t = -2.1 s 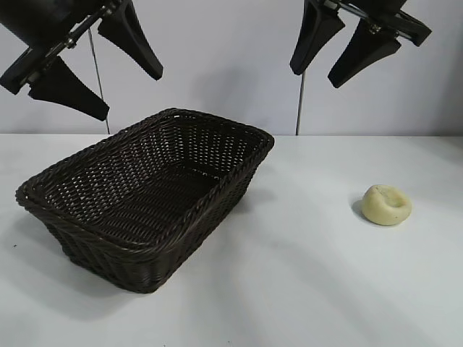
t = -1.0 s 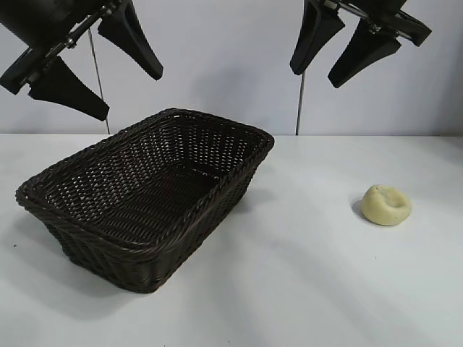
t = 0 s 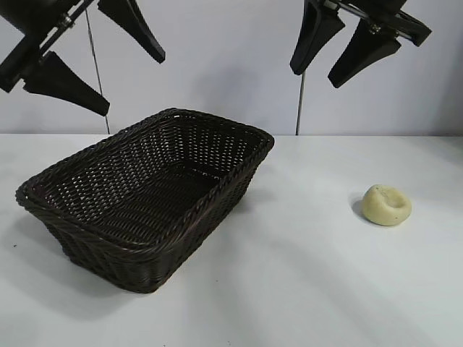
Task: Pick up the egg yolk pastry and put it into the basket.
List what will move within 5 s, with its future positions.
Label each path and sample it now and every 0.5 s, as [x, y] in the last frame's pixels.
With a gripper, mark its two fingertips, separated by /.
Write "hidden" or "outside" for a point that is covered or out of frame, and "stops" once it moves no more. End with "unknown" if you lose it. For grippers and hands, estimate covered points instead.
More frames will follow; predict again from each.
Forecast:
dark wicker basket: [146, 197] [146, 197] [146, 197] [146, 197] [146, 197] [146, 197] [146, 197] [146, 197] [146, 197] [146, 197] [156, 194]
robot's left gripper: [112, 107]/[152, 72] [90, 145]/[141, 115] [59, 185]/[112, 153] [26, 190]/[82, 160] [19, 204]/[74, 173] [35, 240]/[84, 203] [44, 254]/[86, 214] [46, 254]/[89, 215] [64, 276]/[100, 241] [76, 269]/[83, 261] [51, 259]/[60, 252]

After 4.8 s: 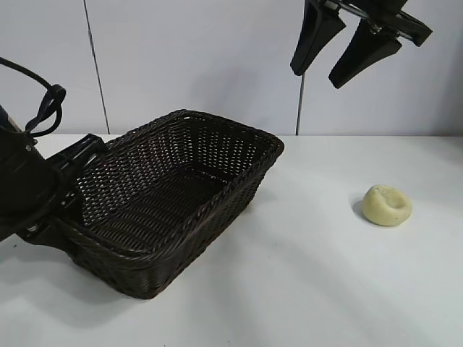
dark wicker basket: [152, 201] [166, 180] [177, 168] [191, 165] [200, 181] [200, 194] [200, 197] [200, 200] stops
robot's left gripper: [67, 263]/[75, 256] [70, 219]/[79, 213] [66, 191]/[75, 186] [102, 174]/[109, 172] [108, 192]/[115, 190] [113, 196]/[120, 195] [113, 196]/[122, 193] [99, 192]/[133, 183] [82, 140]/[119, 130] [81, 74]/[119, 52] [109, 120]/[147, 95]

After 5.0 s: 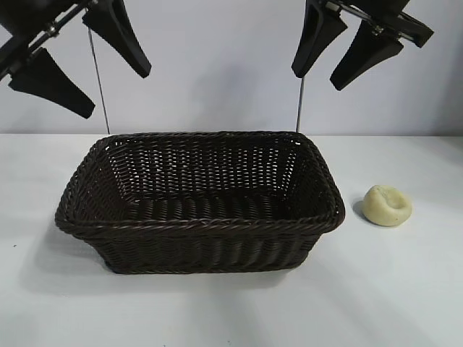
pale yellow egg yolk pastry: [386, 205] [386, 205] [386, 205] [386, 205] [386, 205] [386, 205] [388, 202] [389, 199] [390, 197] [396, 135] [375, 105]
robot's right gripper: [297, 82]/[324, 91] [297, 82]/[324, 91] [314, 89]/[342, 97] [407, 91]/[436, 97] [397, 124]/[433, 131] [378, 182]/[415, 191] [374, 214]/[410, 223] [388, 216]/[398, 219] [392, 168]/[401, 170] [394, 111]/[402, 114] [331, 118]/[339, 120]

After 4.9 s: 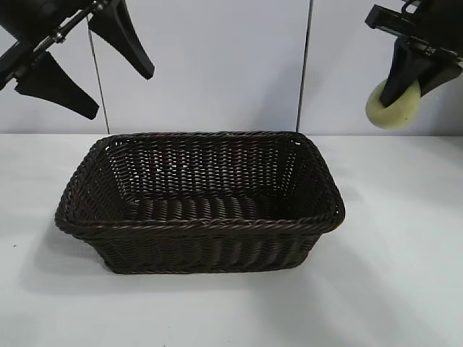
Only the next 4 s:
pale yellow egg yolk pastry: [393, 103] [319, 113] [267, 133] [255, 175] [254, 215] stops
robot's right gripper: [351, 115]/[358, 117] [272, 125]/[280, 127] [246, 163]/[254, 165] [239, 178]/[257, 182] [234, 163]/[260, 170] [243, 133]/[269, 139] [289, 104]/[315, 113] [311, 87]/[336, 100] [311, 87]/[336, 100]

